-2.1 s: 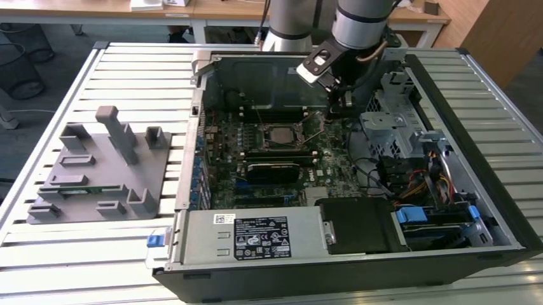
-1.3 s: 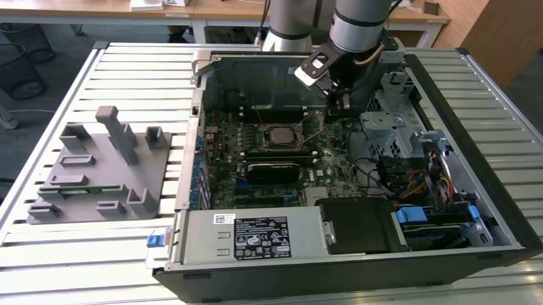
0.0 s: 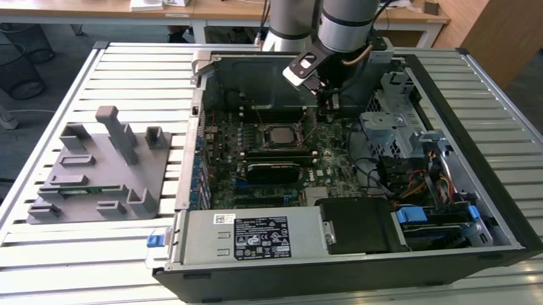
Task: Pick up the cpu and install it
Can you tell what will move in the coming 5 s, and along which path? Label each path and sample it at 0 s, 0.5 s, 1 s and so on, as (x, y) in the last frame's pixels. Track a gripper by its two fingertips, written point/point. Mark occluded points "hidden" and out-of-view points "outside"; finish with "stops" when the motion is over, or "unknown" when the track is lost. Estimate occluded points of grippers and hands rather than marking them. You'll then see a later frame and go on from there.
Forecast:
metal CPU socket lever: (308, 134) (307, 133) (306, 132) (305, 132) (303, 130) (301, 129) (299, 129) (298, 129) (295, 129) (293, 130) (290, 131)
gripper: (319, 127)/(319, 127) (317, 127)/(317, 127) (316, 127)/(316, 127) (315, 127)/(315, 127) (311, 128)/(311, 127) (308, 128)/(308, 127) (305, 128)/(305, 128) (304, 128)/(304, 128) (299, 129)/(299, 128) (292, 130)/(291, 130) (283, 132)/(283, 132)

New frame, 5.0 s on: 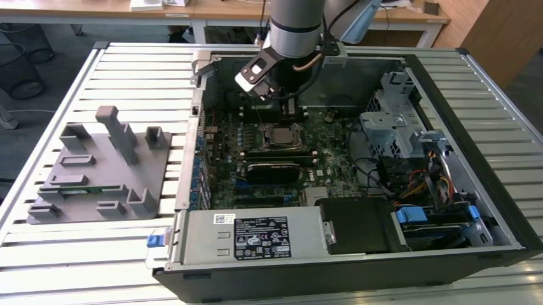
metal CPU socket lever: (290, 131) (287, 135) (285, 138) (284, 141) stops
gripper: (283, 132)/(283, 132) (276, 135)/(276, 134) (273, 138)/(273, 137) (271, 140)/(271, 140) stops

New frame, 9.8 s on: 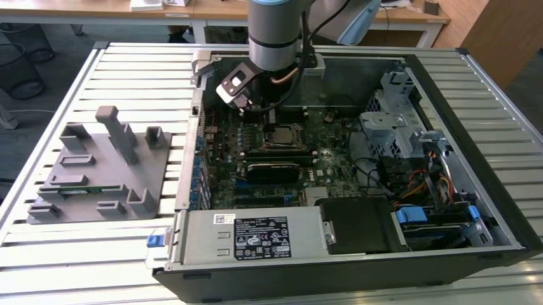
gripper: (268, 138)/(268, 138) (271, 139)/(271, 139) (274, 140)/(274, 140) (278, 140)/(278, 140) (282, 140)/(282, 140) (283, 140)/(283, 140) (283, 138)/(283, 138) (283, 135)/(283, 134) (284, 131)/(284, 131) stops

